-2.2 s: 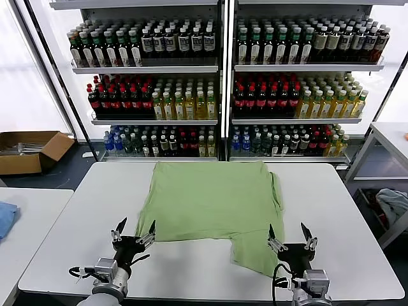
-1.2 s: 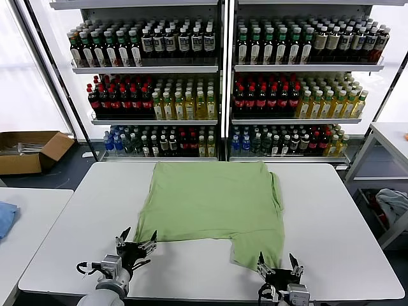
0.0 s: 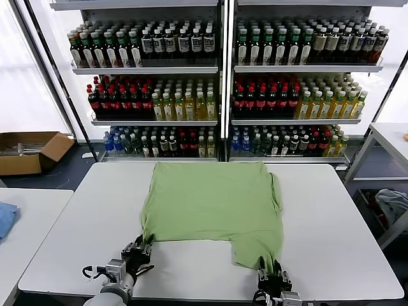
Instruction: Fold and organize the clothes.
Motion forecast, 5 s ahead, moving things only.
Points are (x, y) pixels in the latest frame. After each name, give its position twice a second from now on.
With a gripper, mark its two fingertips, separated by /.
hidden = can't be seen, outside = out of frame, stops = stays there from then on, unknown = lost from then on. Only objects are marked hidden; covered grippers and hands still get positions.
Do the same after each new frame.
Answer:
light green polo shirt: (215, 207) (215, 207) (214, 200) (214, 194) (214, 188) stops
robot's left gripper: (143, 237)/(151, 238) (148, 236)/(149, 236) (150, 217)/(151, 217) (154, 199)/(155, 199) (157, 192)/(158, 192) (154, 188)/(159, 188) (143, 191)/(162, 191) (139, 197)/(162, 199) (138, 198)/(161, 200) (138, 199)/(159, 200) (146, 204)/(154, 205)
robot's right gripper: (273, 265)/(266, 264) (271, 246)/(269, 246) (275, 215)/(273, 215) (274, 192)/(272, 192) (269, 183)/(267, 184) (270, 176)/(258, 176) (282, 183)/(259, 181) (293, 199)/(269, 197) (293, 206)/(269, 204) (289, 213)/(266, 211) (281, 215)/(271, 215)

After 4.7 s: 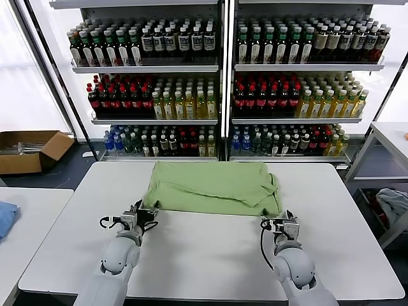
light green polo shirt: (214, 187) (214, 188) (215, 190) (216, 201) (218, 226) stops
robot's left gripper: (141, 201)/(157, 202) (150, 206)/(153, 206) (149, 208)/(150, 208) (142, 217)/(144, 217) (140, 250)/(142, 250) (140, 251)/(158, 254) (135, 235)/(162, 238) (141, 218)/(166, 221) (146, 198)/(169, 202) (144, 184)/(166, 188) (140, 186)/(160, 188)
robot's right gripper: (287, 214)/(268, 213) (278, 215)/(273, 214) (281, 209)/(279, 209) (288, 234)/(286, 234) (300, 261)/(292, 260) (318, 250)/(290, 248) (314, 235)/(285, 235) (305, 215)/(279, 216) (289, 183)/(265, 182) (271, 165)/(250, 164) (264, 168)/(244, 167)

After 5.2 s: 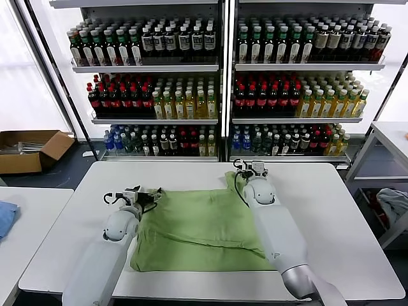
light green polo shirt: (217, 228) (217, 228) (217, 229) (217, 229) (217, 229) (217, 230) (216, 230) (216, 230) (215, 232) (214, 240) (213, 244)
robot's left gripper: (140, 187)/(160, 189) (141, 191)/(156, 193) (147, 198)/(151, 199) (145, 198)/(153, 199) (144, 200)/(158, 201) (151, 200)/(153, 201) (149, 193)/(150, 193) (149, 186)/(150, 186) (147, 193)/(148, 193) (147, 216)/(148, 216) (147, 223)/(148, 223)
robot's right gripper: (262, 170)/(242, 169) (261, 176)/(244, 175) (259, 180)/(253, 180) (257, 182)/(255, 182) (255, 182)/(254, 182) (253, 182)/(251, 182) (255, 175)/(253, 175) (262, 168)/(260, 167) (271, 184)/(270, 183) (279, 207)/(277, 207) (282, 218)/(280, 218)

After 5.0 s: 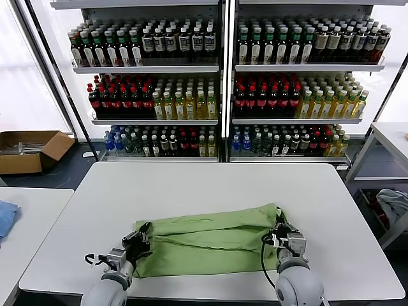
light green polo shirt: (213, 244) (213, 245) (214, 246) (214, 246) (214, 246) (214, 246) (196, 243) (160, 237) (125, 232) (119, 231) (128, 231)
robot's left gripper: (147, 223)/(148, 223) (145, 223)/(147, 223) (144, 223)/(148, 223) (134, 215)/(153, 219) (127, 229)/(153, 231) (133, 239)/(152, 239) (140, 240)/(144, 240) (93, 220)/(95, 220) (29, 199)/(31, 199) (109, 206)/(110, 206) (153, 211)/(154, 212)
robot's right gripper: (282, 218)/(280, 218) (286, 225)/(285, 225) (287, 234)/(284, 234) (301, 217)/(282, 216) (308, 211)/(279, 209) (309, 209)/(279, 206) (309, 205)/(280, 203) (307, 202)/(278, 200) (309, 202)/(279, 199) (317, 206)/(286, 202) (317, 214)/(286, 210)

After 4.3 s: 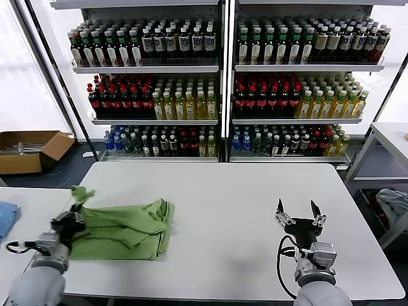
light green polo shirt: (116, 231) (125, 231) (133, 230) (142, 229) (142, 229) (142, 229) (142, 229) (142, 229) (136, 229) (98, 221) (76, 211)
robot's left gripper: (74, 201)/(76, 201) (141, 210)/(143, 210) (161, 211)/(162, 212) (176, 216)/(186, 217) (149, 197)/(172, 196) (97, 209)/(122, 207) (99, 221)/(122, 220) (107, 225)/(122, 224) (109, 224)/(111, 224) (47, 200)/(49, 199) (57, 193)/(60, 193)
robot's right gripper: (313, 203)/(283, 201) (317, 211)/(286, 208) (315, 215)/(285, 212) (310, 214)/(280, 212) (302, 211)/(273, 210) (299, 208)/(270, 207) (298, 210)/(269, 209) (298, 211)/(269, 210) (300, 208)/(271, 207) (299, 206)/(270, 205) (305, 211)/(276, 209)

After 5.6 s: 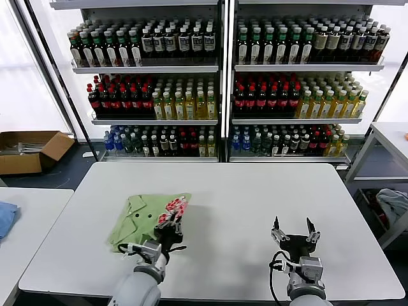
light green polo shirt: (147, 222) (180, 221) (185, 222) (193, 222) (201, 222) (212, 222) (228, 221) stops
robot's left gripper: (175, 212)/(177, 213) (201, 205)/(211, 207) (164, 197)/(188, 200) (128, 201)/(154, 202) (122, 205)/(148, 205) (127, 206)/(153, 206) (131, 210)/(157, 211) (132, 214)/(159, 215) (133, 215)/(160, 217) (129, 206)/(157, 207) (115, 199)/(143, 198)
robot's right gripper: (308, 220)/(279, 218) (298, 223)/(270, 221) (256, 221)/(231, 217) (226, 226)/(209, 223) (220, 227)/(216, 227) (251, 219)/(249, 219) (277, 214)/(264, 214) (266, 232)/(241, 232) (265, 239)/(240, 239) (304, 211)/(275, 213) (334, 211)/(303, 210)

